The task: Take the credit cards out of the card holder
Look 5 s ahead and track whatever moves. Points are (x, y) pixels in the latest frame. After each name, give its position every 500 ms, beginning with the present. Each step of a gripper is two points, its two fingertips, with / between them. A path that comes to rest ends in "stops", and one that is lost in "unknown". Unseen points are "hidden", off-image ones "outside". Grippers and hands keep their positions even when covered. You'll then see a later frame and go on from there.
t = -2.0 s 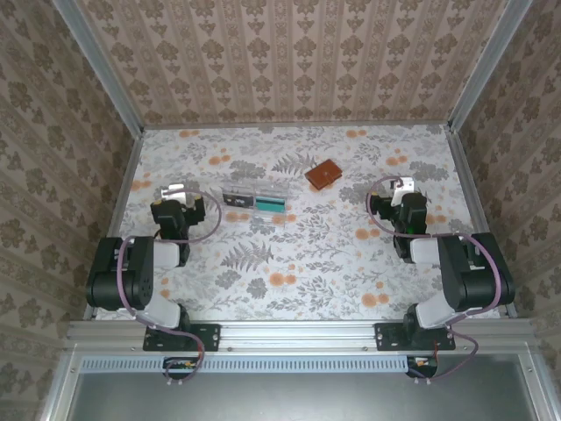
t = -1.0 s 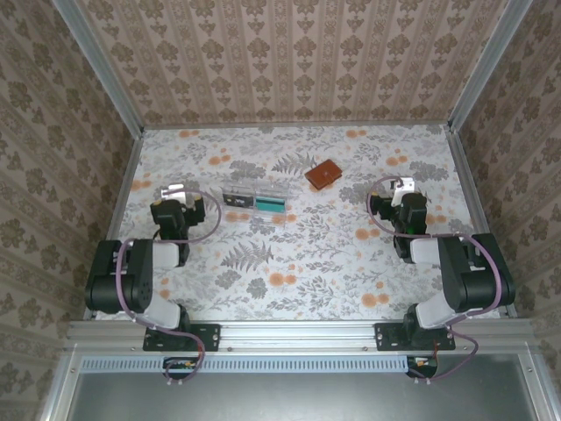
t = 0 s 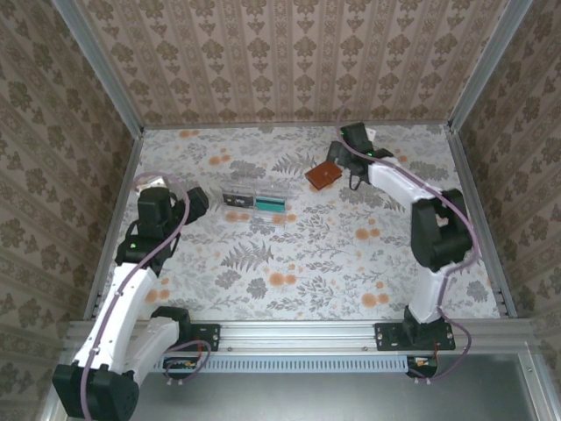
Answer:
brown leather card holder: (323, 175) (322, 175) (323, 191) (325, 231) (320, 248) (320, 248) (311, 244) stops
robot's left gripper: (168, 209)/(197, 194) (173, 215)/(202, 202) (174, 217)/(203, 205) (175, 217)/(204, 205) (180, 220)/(209, 209) (186, 223)/(216, 212) (192, 224)/(221, 216) (193, 224)/(222, 216) (193, 224)/(222, 216) (193, 224)/(222, 216) (204, 224)/(227, 218)
robot's right gripper: (338, 153)/(366, 162) (318, 163)/(344, 169) (319, 178)/(339, 180) (314, 222)/(335, 218) (312, 225)/(337, 222) (314, 243)/(337, 245) (307, 234)/(329, 233) (310, 238)/(321, 235) (310, 243)/(321, 239) (311, 243)/(317, 241) (313, 242)/(313, 242)

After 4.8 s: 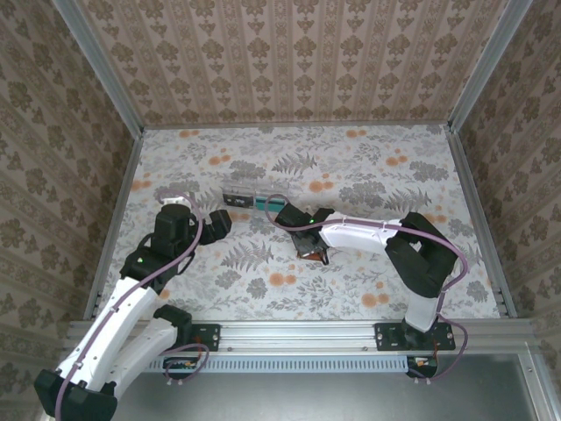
brown leather card holder: (311, 245) (307, 246) (305, 247) (303, 249) (301, 250) (300, 251) (299, 251) (299, 252) (300, 253) (301, 255) (304, 255)
robot's left gripper: (194, 224)/(223, 216) (242, 232)/(242, 232) (278, 241)/(278, 241) (291, 246)/(291, 246) (293, 249)/(293, 249) (289, 249)/(290, 249) (261, 239)/(261, 239) (253, 244)/(253, 244) (255, 246)/(255, 246) (281, 249)/(281, 249) (293, 254)/(293, 254)
robot's right gripper: (313, 242)/(313, 242) (309, 241)/(309, 241) (305, 247)/(305, 247) (301, 247)/(301, 247) (306, 247)/(307, 247) (310, 246)/(320, 243) (296, 246)/(307, 242) (296, 252)/(308, 246) (301, 247)/(301, 247) (300, 250)/(300, 250) (303, 251)/(304, 251)

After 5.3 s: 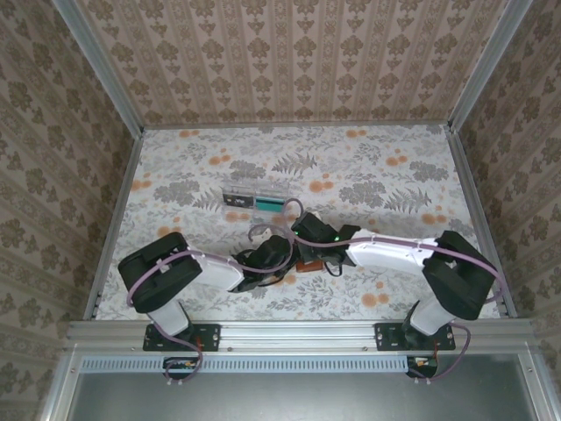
brown leather card holder: (309, 253) (307, 253) (310, 252) (313, 252) (312, 252) (307, 253) (303, 254) (299, 254) (298, 254) (297, 255) (294, 256)
teal credit card: hidden hidden hidden (305, 249) hidden hidden hidden (296, 255) hidden hidden (292, 256)
robot's left gripper: (297, 254)/(297, 254) (296, 253)/(297, 253) (257, 232)/(268, 226) (249, 241)/(261, 236) (273, 245)/(283, 243) (290, 245)/(296, 244) (296, 253)/(301, 253) (305, 254)/(307, 254) (302, 248)/(305, 248) (304, 257)/(306, 257) (291, 255)/(293, 255)
robot's right gripper: (307, 247)/(307, 247) (319, 237)/(320, 237) (305, 230)/(305, 230) (327, 229)/(327, 229) (335, 243)/(343, 243) (335, 251)/(335, 251) (325, 247)/(326, 247) (323, 235)/(327, 235) (317, 236)/(321, 237) (318, 227)/(322, 228) (303, 238)/(307, 238)

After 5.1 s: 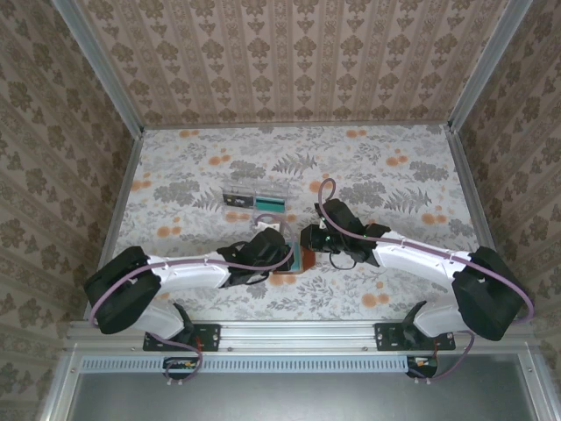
robot's left gripper: (288, 255)/(290, 255) (276, 256)/(278, 256) (251, 254)/(253, 254) (242, 258)/(245, 257) (246, 259)/(249, 258) (265, 257)/(267, 256) (280, 255)/(280, 255) stops
robot's right gripper: (301, 239)/(305, 240) (290, 241)/(295, 241) (267, 250)/(275, 249) (269, 254)/(279, 252) (293, 251)/(302, 249) (302, 251)/(309, 249) (297, 250)/(303, 249) (298, 254)/(303, 254) stops

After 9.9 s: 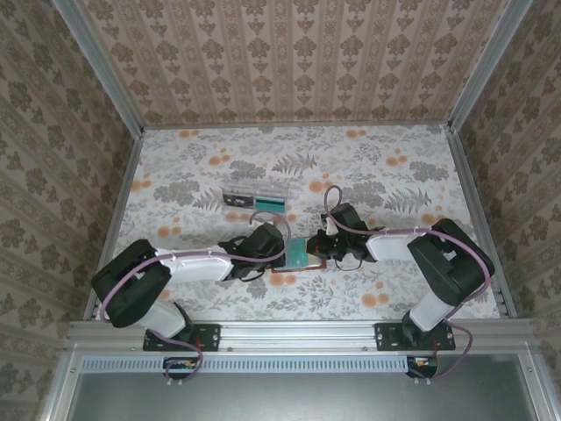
teal credit card: (298, 252) (313, 248) (312, 233) (308, 215) hidden hidden hidden hidden hidden hidden hidden
robot's left gripper: (280, 255)/(280, 255) (279, 254)/(279, 254) (274, 248)/(277, 247) (229, 230)/(256, 225) (197, 239)/(224, 234) (188, 244)/(217, 239) (184, 247)/(213, 241) stops
robot's right gripper: (306, 251)/(306, 251) (320, 247)/(321, 247) (330, 237)/(330, 237) (312, 213)/(313, 213) (277, 208)/(277, 207) (268, 204)/(268, 204) (267, 197)/(268, 197) (268, 198)/(268, 198) (264, 202)/(264, 201) (270, 205)/(270, 205) (271, 205)/(271, 204)

